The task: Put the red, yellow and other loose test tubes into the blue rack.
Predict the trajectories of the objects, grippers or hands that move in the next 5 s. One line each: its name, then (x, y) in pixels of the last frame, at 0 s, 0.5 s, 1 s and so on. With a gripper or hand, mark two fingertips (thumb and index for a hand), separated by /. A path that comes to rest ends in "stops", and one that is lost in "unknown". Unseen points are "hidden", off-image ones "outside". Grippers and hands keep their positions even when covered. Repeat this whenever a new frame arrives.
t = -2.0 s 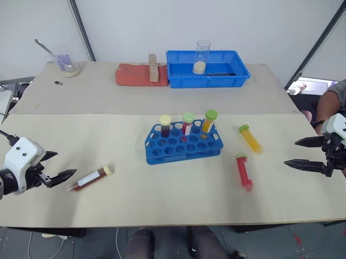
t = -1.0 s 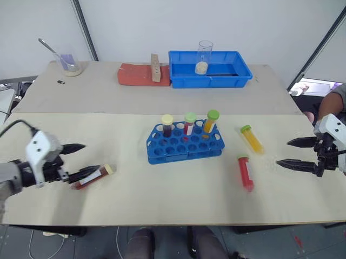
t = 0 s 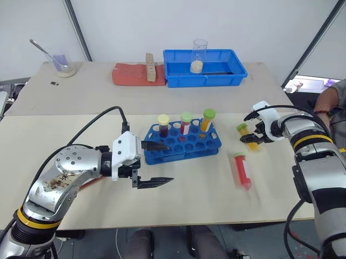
yellow test tube with green cap: (251, 139) (239, 133) (228, 128) (214, 126) (209, 127) (211, 127) (213, 129) (212, 134) (211, 137) stops
left gripper: (170, 148)/(174, 179) (168, 145)/(173, 174) (166, 141)/(171, 170) (165, 139)/(171, 166) (165, 139)/(171, 166) (163, 139)/(170, 166) (164, 139)/(170, 166) (165, 140)/(172, 166) (163, 144)/(169, 172) (165, 158)/(166, 191) (169, 159)/(171, 193)
right gripper: (253, 130)/(240, 139) (242, 125)/(229, 132) (231, 119)/(218, 126) (217, 117)/(205, 122) (213, 120)/(202, 123) (215, 120)/(203, 122) (220, 124)/(207, 125) (225, 131)/(206, 136) (232, 141)/(211, 152) (247, 149)/(230, 161) (243, 157)/(227, 169)
human hand with bead bracelet: outside outside outside outside (321, 114)/(313, 108) (320, 114)/(315, 110) stops

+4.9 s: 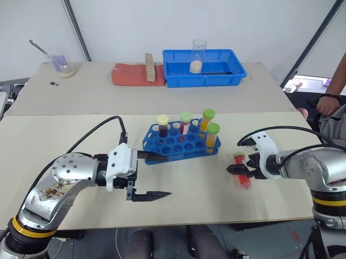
red test tube with green cap: (243, 172) (243, 174) (219, 151) (193, 134) (187, 132) (188, 133) (189, 138) (189, 141) stops
left gripper: (170, 159)/(172, 193) (168, 159)/(168, 193) (158, 149)/(160, 181) (151, 145)/(156, 175) (152, 147)/(157, 177) (153, 145)/(158, 174) (150, 142)/(157, 169) (117, 144)/(125, 169) (94, 156)/(100, 178) (100, 163)/(105, 183) (101, 166)/(105, 177)
right gripper: (244, 156)/(226, 169) (240, 161)/(229, 168) (219, 139)/(208, 145) (197, 122)/(184, 127) (192, 121)/(180, 124) (194, 123)/(182, 125) (195, 132)/(179, 141) (192, 147)/(181, 170) (184, 158)/(182, 190) (181, 163)/(181, 196) (181, 159)/(180, 192)
human hand with bead bracelet: (323, 113)/(317, 111) (324, 114)/(319, 112) (324, 115)/(319, 112) (324, 115)/(319, 112) (318, 112)/(311, 111) (325, 108)/(317, 105) (333, 106)/(325, 101) (323, 109)/(312, 102) (312, 110)/(306, 110) stops

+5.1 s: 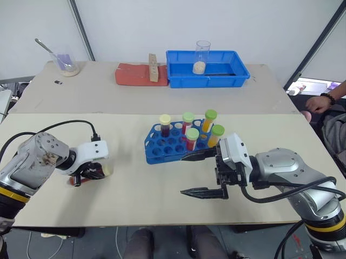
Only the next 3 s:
brown test tube with cream cap: (90, 176) (149, 139) (168, 129) (172, 132) (176, 135) (175, 136) (172, 141)
left gripper: (101, 166)/(105, 176) (154, 127)/(161, 139) (171, 116)/(180, 124) (174, 120)/(183, 127) (177, 123)/(187, 130) (174, 124)/(184, 132) (161, 128)/(175, 146)
right gripper: (181, 159)/(180, 192) (199, 153)/(197, 184) (209, 147)/(203, 177) (214, 150)/(207, 179) (219, 152)/(211, 181) (221, 149)/(212, 176) (224, 144)/(214, 170)
human hand with bead bracelet: (314, 112)/(307, 109) (321, 115)/(313, 112) (318, 115)/(311, 113) (318, 115)/(311, 112) (318, 114)/(311, 112) (321, 116)/(314, 114) (322, 116)/(316, 114)

